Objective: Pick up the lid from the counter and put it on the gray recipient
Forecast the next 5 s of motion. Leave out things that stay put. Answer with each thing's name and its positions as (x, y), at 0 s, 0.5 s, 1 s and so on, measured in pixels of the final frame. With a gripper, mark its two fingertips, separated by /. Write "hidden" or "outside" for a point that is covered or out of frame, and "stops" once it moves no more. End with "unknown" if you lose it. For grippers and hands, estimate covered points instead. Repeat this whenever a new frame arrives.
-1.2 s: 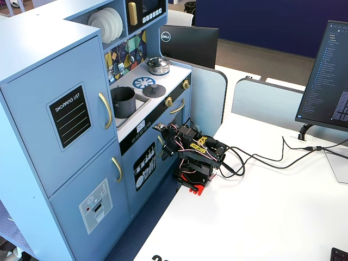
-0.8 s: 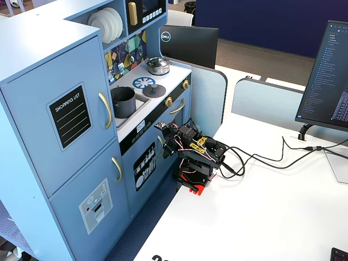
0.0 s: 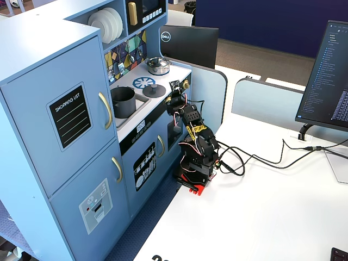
gray pot lid: (154, 90) (154, 90) (154, 90) (154, 90) (154, 90) (154, 90) (153, 85) (150, 78) (135, 77) (130, 82) (126, 87)
black robot gripper: (166, 111)/(168, 110) (156, 90)/(168, 88) (154, 89)/(166, 87) (153, 89)/(163, 88) (152, 89)/(160, 87) (151, 89)/(157, 86) (149, 83)/(155, 81) (146, 77)/(152, 74) (132, 76)/(136, 73) (127, 81)/(131, 77) (121, 86)/(125, 82)

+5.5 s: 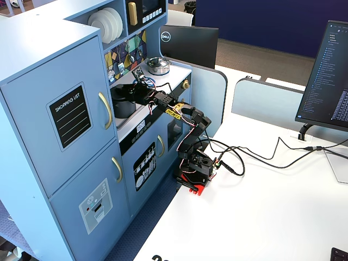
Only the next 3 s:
black robot gripper: (116, 91)/(120, 86) (116, 92)/(119, 88) (112, 98)/(118, 87) (126, 96)/(134, 86) (144, 125)/(148, 121) (158, 153)/(159, 151) (164, 160)/(166, 159)

